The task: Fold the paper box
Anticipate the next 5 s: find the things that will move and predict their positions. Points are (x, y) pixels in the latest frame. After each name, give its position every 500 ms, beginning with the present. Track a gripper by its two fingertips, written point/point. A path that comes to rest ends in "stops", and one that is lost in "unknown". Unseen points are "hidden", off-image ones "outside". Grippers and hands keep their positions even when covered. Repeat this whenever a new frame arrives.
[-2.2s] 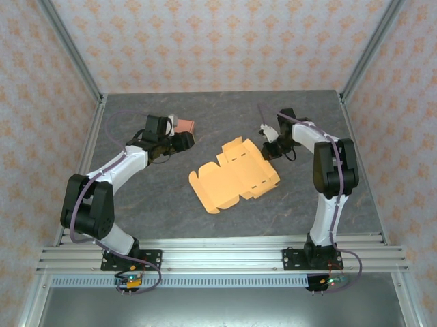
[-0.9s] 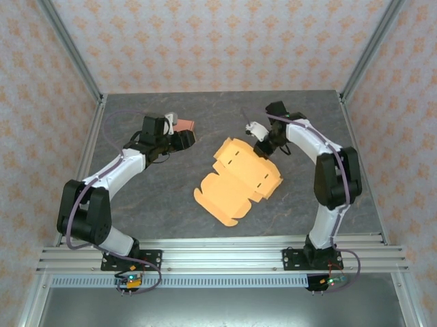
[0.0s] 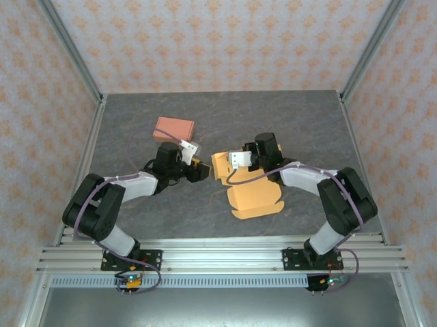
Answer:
orange paper box: (250, 181) (247, 174) (248, 176) (241, 179) (232, 184) (231, 185) (230, 185) (229, 187) (229, 186) (230, 185) (226, 178)
robot's left gripper: (202, 163)/(210, 168) (203, 165)/(211, 171) (218, 165)/(224, 171) (216, 162)/(222, 166) (222, 161)/(225, 163) (218, 161)/(221, 163) (217, 161)/(220, 163) (217, 163)/(221, 166) (219, 163)/(221, 164) (220, 160)/(221, 161) (212, 158)/(213, 158)
robot's right gripper: (243, 150)/(243, 150) (239, 149)/(239, 149) (236, 151)/(236, 151) (234, 156)/(234, 156) (234, 164)/(235, 157) (234, 154)/(239, 144) (224, 156)/(229, 152) (220, 160)/(225, 157) (220, 159)/(224, 157) (222, 155)/(227, 154) (245, 142)/(251, 140)

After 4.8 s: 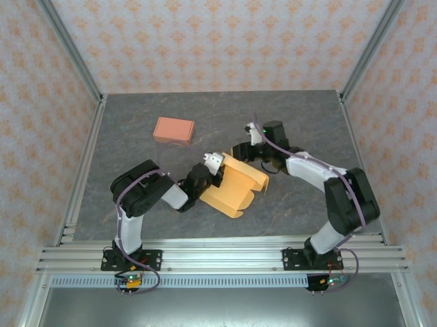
orange paper box: (233, 184) (218, 173) (208, 168) (206, 166) (211, 161) (211, 156) (213, 158) (217, 160) (218, 164) (217, 167) (216, 168)
robot's left gripper: (221, 162)/(222, 162) (205, 151)/(206, 152) (200, 152)/(201, 152) (191, 152)/(192, 152) (192, 153)/(193, 153) (190, 151)/(191, 151) (190, 153)/(191, 153) (195, 149)/(196, 149) (196, 150)/(197, 150) (200, 149)/(201, 149) (200, 151)/(201, 151)
robot's right gripper: (231, 151)/(237, 150) (256, 148)/(262, 144) (237, 165)/(239, 159) (222, 158)/(226, 152) (222, 143)/(227, 140) (224, 133)/(225, 132) (220, 138)/(227, 134) (229, 138)/(238, 130) (230, 142)/(235, 129) (239, 159)/(241, 144) (242, 156)/(245, 142)

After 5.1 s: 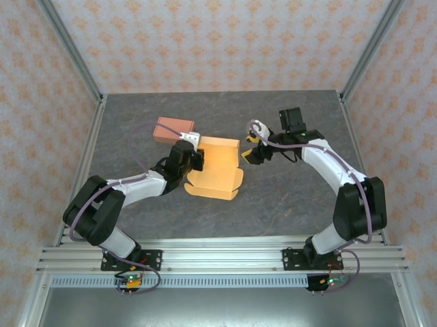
orange paper box: (216, 168) (217, 166) (214, 156) (208, 137) (206, 128) (206, 127) (210, 126) (227, 123) (233, 135) (229, 150) (230, 146)
robot's left gripper: (199, 150)/(200, 150) (202, 148)/(203, 148) (201, 147)/(202, 147) (188, 142)/(189, 141) (194, 142)/(194, 141) (194, 140)/(194, 139) (195, 144)/(200, 132) (167, 133)/(183, 121) (175, 133)/(197, 138) (198, 148)/(213, 154) (211, 150)/(216, 151)
robot's right gripper: (243, 155)/(247, 141) (234, 152)/(238, 143) (228, 154)/(236, 137) (250, 118)/(266, 128) (226, 142)/(243, 150) (210, 138)/(225, 143) (220, 138)/(221, 138) (251, 125)/(252, 125) (258, 136)/(258, 136) (255, 147)/(255, 146) (248, 148)/(258, 131)

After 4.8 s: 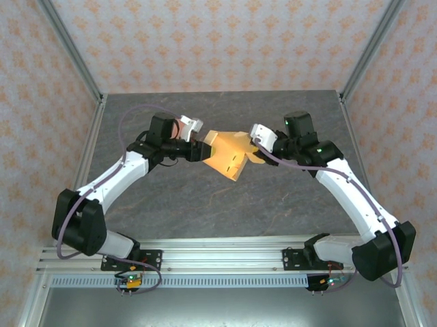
orange paper box: (230, 153) (229, 137) (227, 121) (227, 110) (226, 109) (225, 110) (226, 113) stops
robot's left gripper: (210, 149)/(215, 151) (207, 140)/(213, 139) (203, 127)/(208, 123) (207, 124)/(211, 119) (206, 124)/(210, 119) (205, 126)/(210, 122) (205, 129)/(211, 126) stops
robot's right gripper: (253, 149)/(255, 145) (260, 131)/(280, 121) (261, 132)/(269, 139) (242, 127)/(244, 135) (239, 120)/(239, 124) (230, 128)/(234, 131) (228, 135)/(232, 136) (228, 138)/(238, 140) (231, 128)/(242, 132) (231, 125)/(240, 127) (228, 128)/(237, 131)

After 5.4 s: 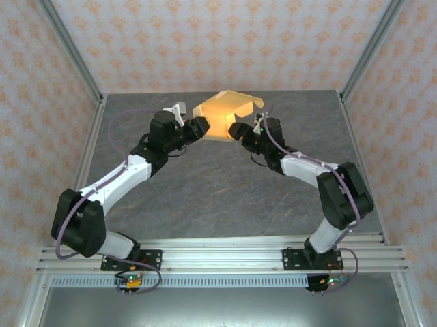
orange paper box: (223, 114) (221, 102) (220, 97) (220, 98) (220, 101) (227, 114) (237, 136) (233, 140) (231, 141) (232, 141) (235, 143)
robot's left gripper: (203, 126)/(208, 122) (206, 121)/(209, 115) (208, 119)/(210, 112) (208, 118)/(210, 112) (207, 122)/(210, 115) (209, 128)/(213, 122) (219, 151)/(224, 146) (211, 157)/(227, 148) (188, 143)/(204, 132) (199, 130)/(208, 111) (212, 137)/(219, 124)
robot's right gripper: (230, 128)/(238, 135) (245, 104)/(240, 119) (243, 94)/(234, 108) (240, 98)/(234, 108) (235, 105)/(232, 113) (249, 119)/(249, 131) (261, 132)/(272, 137) (270, 137)/(282, 141) (274, 108)/(283, 123) (255, 115)/(261, 134) (244, 120)/(249, 135)

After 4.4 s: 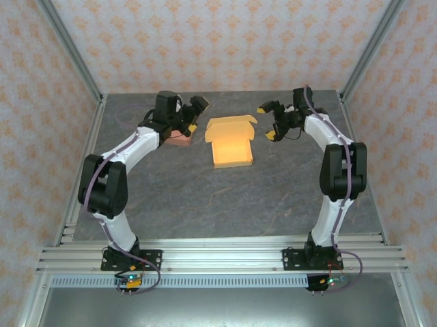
orange paper box: (231, 141) (234, 143) (235, 144) (235, 142) (237, 143) (237, 144) (238, 142) (238, 140) (238, 139) (238, 136) (238, 133)
robot's left gripper: (197, 124)/(207, 106) (210, 136)/(217, 121) (211, 136)/(220, 119) (207, 138)/(217, 123) (216, 136)/(225, 120) (214, 140)/(223, 124) (196, 142)/(215, 136) (211, 145)/(223, 145) (215, 139)/(222, 138) (211, 135)/(217, 134) (205, 134)/(216, 134)
robot's right gripper: (258, 113)/(265, 133) (244, 119)/(249, 134) (243, 126)/(250, 143) (253, 115)/(264, 130) (239, 123)/(247, 136) (241, 127)/(250, 141) (261, 123)/(274, 131) (254, 129)/(262, 129) (248, 129)/(251, 129) (243, 135)/(244, 135) (250, 126)/(260, 125)

